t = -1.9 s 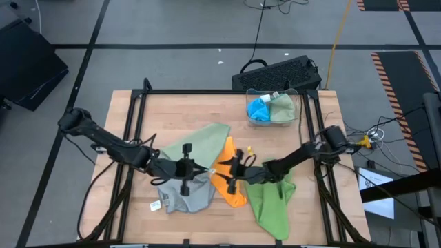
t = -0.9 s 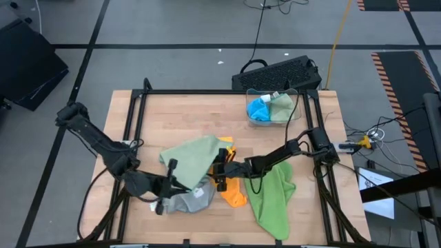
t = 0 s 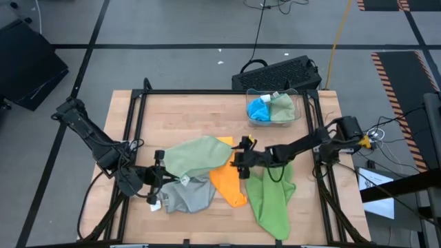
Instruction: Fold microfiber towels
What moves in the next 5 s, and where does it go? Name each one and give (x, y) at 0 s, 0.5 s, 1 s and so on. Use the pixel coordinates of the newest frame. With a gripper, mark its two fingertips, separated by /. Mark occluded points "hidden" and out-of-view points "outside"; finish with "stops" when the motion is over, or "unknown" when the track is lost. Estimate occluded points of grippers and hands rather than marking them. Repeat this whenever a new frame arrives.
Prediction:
pale green towel: (196, 156) (195, 156) (195, 156) (200, 152) (205, 147) (203, 152) (203, 127) (213, 152) (213, 143) (214, 135) (213, 149)
robot's left gripper: (179, 178)/(179, 179) (179, 177)/(179, 179) (178, 174)/(178, 176) (178, 170)/(178, 170) (175, 144)/(175, 144) (176, 140)/(176, 141) (176, 117)/(176, 117) (177, 146)/(176, 148) (186, 171)/(185, 174) (183, 114)/(183, 114) (176, 152)/(175, 153)
robot's right gripper: (230, 161)/(231, 149) (233, 152)/(232, 144) (229, 151)/(229, 150) (231, 148)/(231, 148) (240, 127)/(240, 127) (243, 129)/(243, 129) (241, 104)/(241, 104) (244, 152)/(244, 152) (250, 161)/(250, 161) (242, 119)/(242, 119) (246, 144)/(246, 144)

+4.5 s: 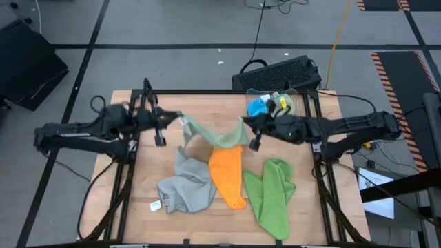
pale green towel: (214, 135) (213, 149) (220, 150) (224, 149) (224, 149) (223, 150) (222, 150) (222, 151) (219, 148) (215, 144) (215, 146)
robot's left gripper: (183, 114)/(183, 114) (176, 152)/(175, 153) (181, 150)/(181, 152) (184, 150)/(184, 151) (191, 155)/(194, 165) (202, 161)/(202, 162) (191, 157)/(193, 160) (200, 162)/(201, 166) (196, 155)/(196, 155) (176, 121)/(177, 122) (179, 137)/(181, 145)
robot's right gripper: (242, 119)/(242, 119) (246, 144)/(246, 144) (266, 153)/(266, 153) (265, 145)/(265, 145) (264, 146)/(264, 146) (260, 144)/(260, 144) (256, 146)/(256, 146) (255, 146)/(255, 146) (253, 143)/(253, 143) (247, 131)/(247, 131) (249, 137)/(249, 137)

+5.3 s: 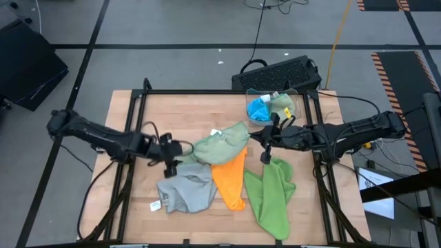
pale green towel: (216, 146) (218, 148) (220, 150) (219, 159) (219, 167) stops
robot's left gripper: (181, 153)/(182, 161) (193, 142)/(199, 150) (199, 157)/(199, 157) (194, 185)/(193, 189) (189, 194)/(187, 207) (186, 198)/(183, 216) (174, 177)/(175, 192) (183, 163)/(188, 175) (188, 167)/(192, 177) (182, 167)/(183, 172) (189, 165)/(190, 174)
robot's right gripper: (249, 135)/(249, 135) (249, 144)/(249, 144) (252, 153)/(252, 153) (256, 173)/(256, 173) (260, 179)/(260, 179) (260, 178)/(260, 178) (259, 179)/(259, 179) (259, 179)/(259, 179) (259, 179)/(259, 179) (260, 181)/(260, 181) (260, 183)/(260, 183)

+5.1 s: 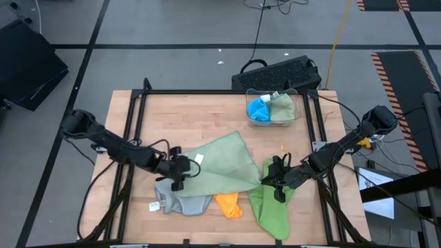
pale green towel: (217, 169) (217, 168) (218, 175) (216, 175) (215, 176) (214, 175) (212, 172) (204, 156) (208, 127) (209, 141) (210, 155)
gray towel: (184, 188) (184, 188) (184, 198) stops
robot's left gripper: (189, 166)/(190, 174) (188, 168)/(188, 173) (188, 185)/(188, 186) (200, 192)/(199, 195) (197, 183)/(197, 186) (199, 181)/(197, 191) (195, 177)/(195, 178) (190, 139)/(190, 139) (185, 123)/(185, 123) (179, 170)/(179, 170) (184, 166)/(184, 167)
robot's right gripper: (260, 183)/(260, 183) (260, 183)/(260, 183) (259, 181)/(259, 181) (255, 176)/(255, 176) (255, 176)/(255, 176) (255, 176)/(255, 176) (253, 173)/(253, 173) (241, 139)/(241, 139) (240, 124)/(240, 124) (245, 174)/(245, 174) (242, 164)/(242, 164)

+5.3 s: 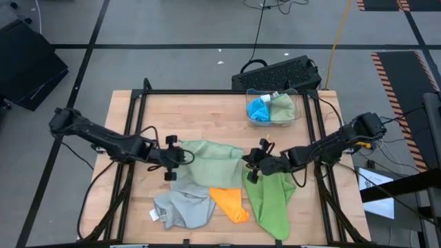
pale green towel: (210, 163) (210, 163) (210, 163) (210, 163) (210, 163) (210, 163) (210, 163) (210, 163) (210, 157) (208, 139) (206, 130)
robot's left gripper: (185, 158)/(185, 161) (173, 156)/(175, 166) (172, 168)/(175, 173) (174, 170)/(181, 175) (170, 165)/(173, 170) (170, 159)/(173, 169) (174, 153)/(176, 158) (176, 154)/(177, 161) (179, 154)/(179, 157) (185, 148)/(185, 148) (170, 106)/(170, 106)
robot's right gripper: (242, 157)/(242, 157) (243, 164)/(243, 164) (244, 166)/(244, 166) (243, 166)/(243, 166) (243, 166)/(243, 166) (243, 166)/(243, 166) (243, 166)/(243, 166) (243, 166)/(243, 166) (243, 165)/(243, 165) (246, 158)/(246, 158) (247, 114)/(247, 114)

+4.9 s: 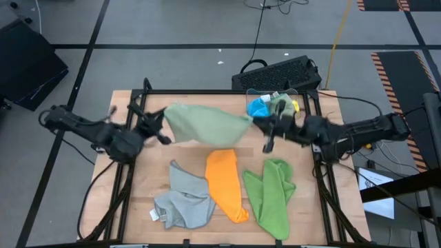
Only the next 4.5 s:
pale green towel: (206, 125) (208, 149) (206, 156) (204, 157) (204, 158) (204, 161) (205, 165) (206, 170) stops
robot's left gripper: (169, 108)/(169, 108) (174, 138)/(174, 138) (173, 164)/(173, 164) (168, 150)/(168, 150) (169, 151)/(169, 151) (176, 171)/(176, 171) (175, 185)/(175, 186) (178, 188)/(177, 197) (184, 155)/(186, 165) (176, 144)/(179, 153)
robot's right gripper: (250, 118)/(250, 118) (244, 146)/(244, 146) (233, 169)/(233, 169) (229, 149)/(229, 149) (223, 156)/(223, 156) (233, 178)/(233, 178) (240, 194)/(240, 193) (236, 176)/(238, 167) (223, 155)/(226, 147) (221, 150)/(223, 142)

